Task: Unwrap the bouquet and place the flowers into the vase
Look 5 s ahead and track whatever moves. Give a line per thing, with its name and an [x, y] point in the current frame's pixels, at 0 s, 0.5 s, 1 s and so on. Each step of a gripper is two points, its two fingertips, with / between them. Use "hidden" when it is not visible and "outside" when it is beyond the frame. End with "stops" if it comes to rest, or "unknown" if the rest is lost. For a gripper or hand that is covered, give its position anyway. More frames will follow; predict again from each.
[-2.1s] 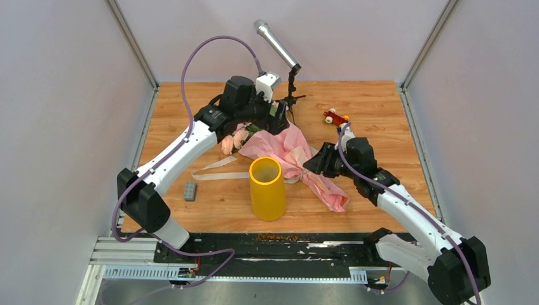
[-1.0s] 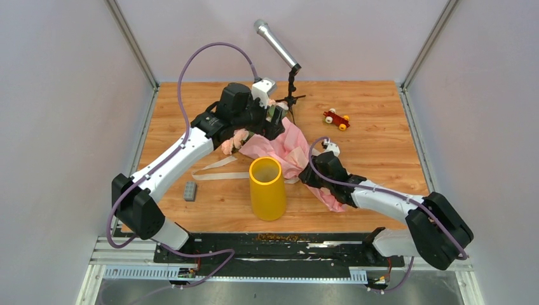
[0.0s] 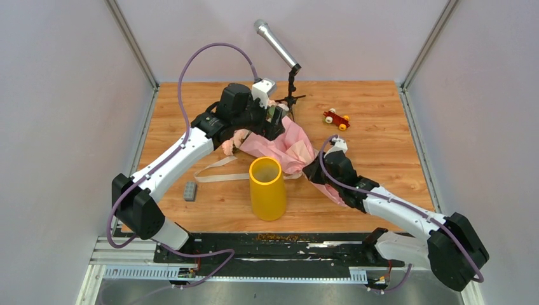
pink-wrapped flower bouquet: [283, 148] [285, 153] [285, 154] [286, 156] [287, 157] stops
cream ribbon: [257, 170] [259, 173] [260, 174] [262, 174] [264, 175] [264, 175] [273, 176] stops
robot's left gripper: [265, 119]/[284, 130] [266, 119]/[284, 130] [265, 119]/[284, 130] [265, 119]/[284, 130] [265, 119]/[284, 130] [265, 119]/[284, 130] [265, 119]/[284, 130] [265, 119]/[284, 130] [264, 118]/[283, 130] [275, 108]/[296, 122] [283, 114]/[304, 130]
robot's right gripper: [304, 169]/[305, 169] [305, 178]/[306, 179] [310, 188]/[312, 188] [314, 189]/[318, 190] [311, 184]/[314, 185] [312, 184]/[313, 184] [314, 194]/[315, 194] [310, 202]/[311, 202] [304, 194]/[311, 194] [315, 178]/[324, 178] [315, 186]/[322, 186]

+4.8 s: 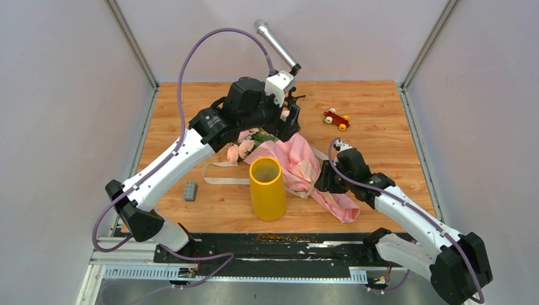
robot's left gripper: [279, 113]/[300, 128] [295, 118]/[315, 137] [317, 138]/[335, 159] [317, 158]/[331, 174] [317, 173]/[330, 186] [309, 183]/[321, 193] [311, 184]/[322, 192] [312, 180]/[323, 190] [317, 185]/[328, 195] [312, 190]/[321, 199] [307, 189]/[316, 197]
robot's right gripper: [315, 185]/[325, 186] [319, 184]/[319, 184] [329, 187]/[330, 187] [329, 181]/[334, 183] [348, 178]/[355, 181] [350, 179]/[356, 182] [349, 181]/[355, 184] [345, 181]/[352, 184] stops

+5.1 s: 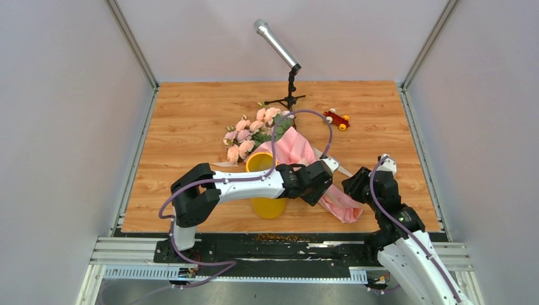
robot's left gripper: [307, 190]/[316, 197] [317, 179]/[327, 188] [310, 171]/[320, 180] [308, 165]/[319, 174] [318, 175]/[326, 182] [316, 181]/[322, 187] [323, 184]/[323, 184] [326, 183]/[326, 183] [329, 175]/[329, 175] stops
robot's right gripper: [343, 182]/[350, 185] [326, 182]/[335, 185] [316, 175]/[324, 178] [321, 181]/[322, 181] [325, 184]/[326, 185] [326, 185]/[327, 185] [327, 187]/[328, 188] [328, 189]/[329, 190] [326, 187]/[336, 190] [326, 180]/[333, 182] [321, 178]/[326, 179]

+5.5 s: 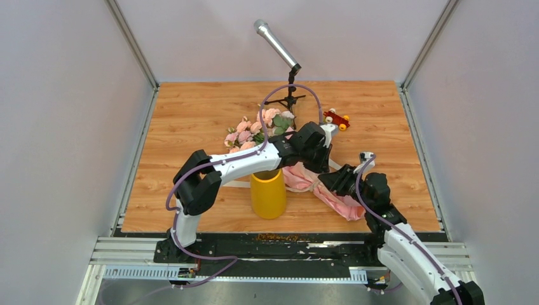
cream ribbon: [283, 179] [283, 179] [283, 179] [288, 181] [290, 181] [292, 182] stops
robot's left gripper: [329, 172]/[329, 172] [330, 170]/[330, 170] [325, 167]/[331, 171] [311, 170]/[319, 175] [314, 172]/[321, 179] [320, 171]/[328, 178] [322, 174]/[329, 181] [324, 172]/[330, 177] [329, 175]/[335, 180] [333, 179]/[333, 179] [326, 178]/[326, 178]
robot's right gripper: [319, 176]/[323, 177] [318, 174]/[320, 174] [322, 175]/[322, 175] [331, 173]/[331, 173] [333, 173]/[334, 173] [338, 173]/[338, 174] [341, 172]/[341, 172] stops

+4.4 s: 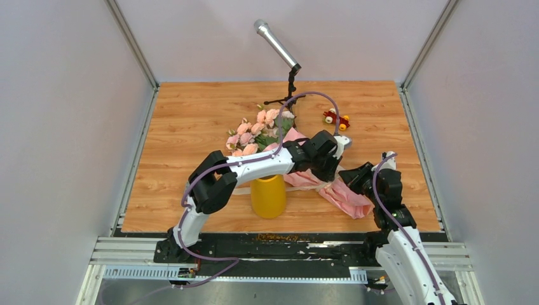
cream ribbon: [295, 182] [295, 182] [295, 182] [296, 182] [296, 182] [296, 182] [296, 182] [298, 182] [302, 181] [305, 180] [314, 180]
robot's left gripper: [333, 180]/[334, 180] [326, 178]/[326, 178] [329, 175]/[329, 175] [328, 174]/[328, 174] [328, 171]/[328, 171] [327, 171]/[327, 171] [326, 170]/[326, 170] [324, 172]/[324, 172] [320, 172]/[320, 172] [325, 170]/[325, 170] [324, 170]/[325, 171]
robot's right gripper: [340, 172]/[341, 172] [342, 174]/[342, 174] [345, 174]/[346, 174] [344, 173]/[351, 178] [338, 173]/[343, 177] [327, 174]/[331, 178] [324, 171]/[327, 175] [325, 168]/[326, 170] [332, 164]/[332, 164] [349, 163]/[350, 164] [360, 166]/[361, 168]

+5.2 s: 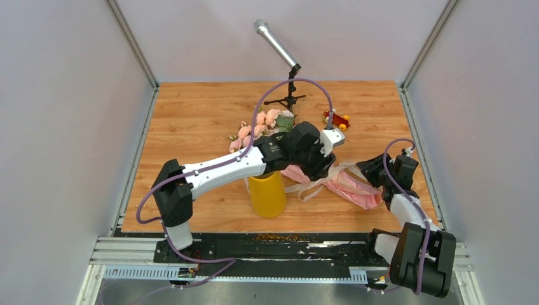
robot's left gripper: [320, 165]/[327, 176] [329, 156]/[339, 169] [321, 168]/[329, 176] [321, 167]/[328, 173] [321, 167]/[325, 171] [321, 174]/[321, 174] [326, 167]/[326, 167] [322, 169]/[322, 169] [323, 167]/[323, 167] stops
robot's right gripper: [358, 163]/[362, 169] [359, 157]/[368, 166] [356, 159]/[365, 168] [353, 162]/[361, 169] [353, 162]/[360, 170] [348, 163]/[355, 168] [336, 163]/[343, 167] [335, 164]/[342, 168] [335, 163]/[339, 167] [340, 156]/[341, 156] [359, 145]/[359, 145]

